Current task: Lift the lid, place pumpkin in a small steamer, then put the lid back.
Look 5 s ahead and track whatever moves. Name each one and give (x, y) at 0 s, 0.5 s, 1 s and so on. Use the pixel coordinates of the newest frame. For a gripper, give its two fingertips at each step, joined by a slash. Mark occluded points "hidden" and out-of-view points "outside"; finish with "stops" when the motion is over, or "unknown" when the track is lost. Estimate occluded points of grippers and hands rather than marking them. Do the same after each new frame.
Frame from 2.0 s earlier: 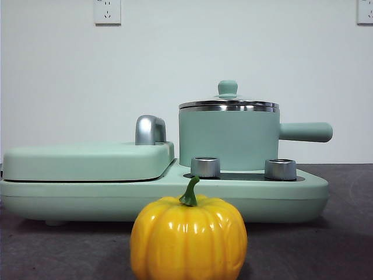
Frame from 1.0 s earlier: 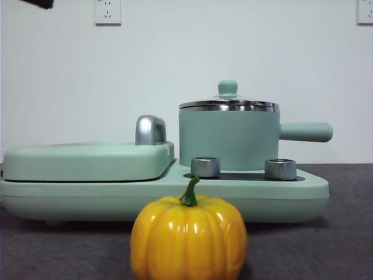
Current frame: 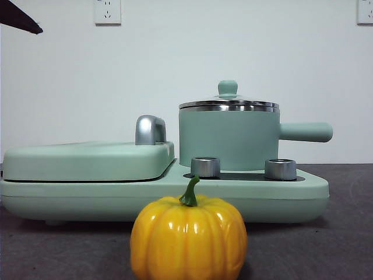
glass lid with mint knob: (229, 100) (229, 100) (229, 100) (229, 100) (229, 100) (229, 100) (229, 100) (225, 95) (188, 73) (122, 78) (90, 79)
left gripper: (42, 32)/(64, 0) (69, 41)/(101, 0) (121, 50)/(162, 18) (170, 63)/(212, 36) (198, 80)/(241, 65) (211, 87)/(250, 76) (215, 97)/(247, 91) (216, 89)/(235, 87) (181, 64)/(198, 62) (117, 70)/(132, 68) (85, 72)/(101, 71)
right gripper: outside outside outside outside outside outside outside outside outside (151, 27)/(221, 95) (123, 159)/(213, 178)

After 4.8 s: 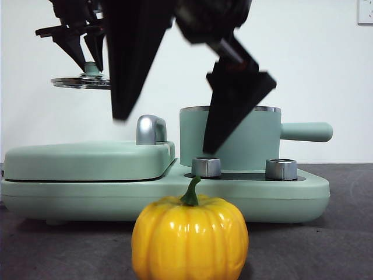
glass lid with mint knob: (90, 79) (90, 79) (90, 79) (90, 80) (89, 80) (89, 80) (89, 80) (90, 80) (120, 78) (172, 73) (216, 71)
yellow toy pumpkin: (188, 238) (188, 238) (189, 231) (190, 162) (208, 85) hidden hidden hidden hidden hidden hidden
left gripper: (85, 72)/(101, 71) (85, 72)/(101, 71) (85, 72)/(101, 71) (84, 73)/(100, 71) (83, 73)/(99, 72) (83, 73)/(99, 72) (83, 73)/(99, 72) (84, 73)/(101, 72) (114, 70)/(130, 68) (165, 65)/(182, 62) (206, 62)/(225, 58)
right gripper: (120, 120)/(208, 153) (129, 224)/(221, 221) (135, 233)/(221, 221) (147, 169)/(219, 164) (181, 84)/(230, 92) (209, 131)/(251, 132) (203, 147)/(248, 147) (199, 111)/(245, 111) outside outside outside

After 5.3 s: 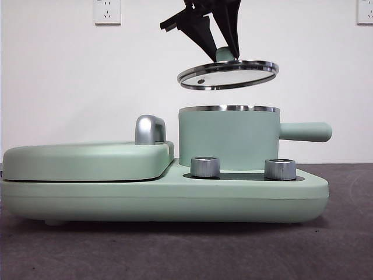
glass lid with mint knob: (228, 71) (226, 89) (226, 96) (230, 100) stops
left gripper: (217, 62)/(237, 58) (216, 80)/(237, 77) (217, 89)/(237, 87) (221, 93)/(241, 90) (220, 93)/(240, 90) (220, 93)/(240, 90) (220, 93)/(240, 90) (220, 93)/(239, 90) (219, 93)/(239, 89) (220, 90)/(240, 87) (222, 92)/(242, 89)

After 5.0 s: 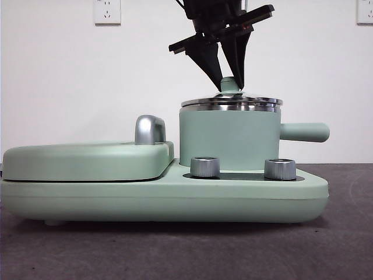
left gripper: (222, 92)/(242, 89) (220, 93)/(240, 92) (211, 60)/(239, 57) (193, 6)/(233, 1) outside outside outside outside outside outside outside

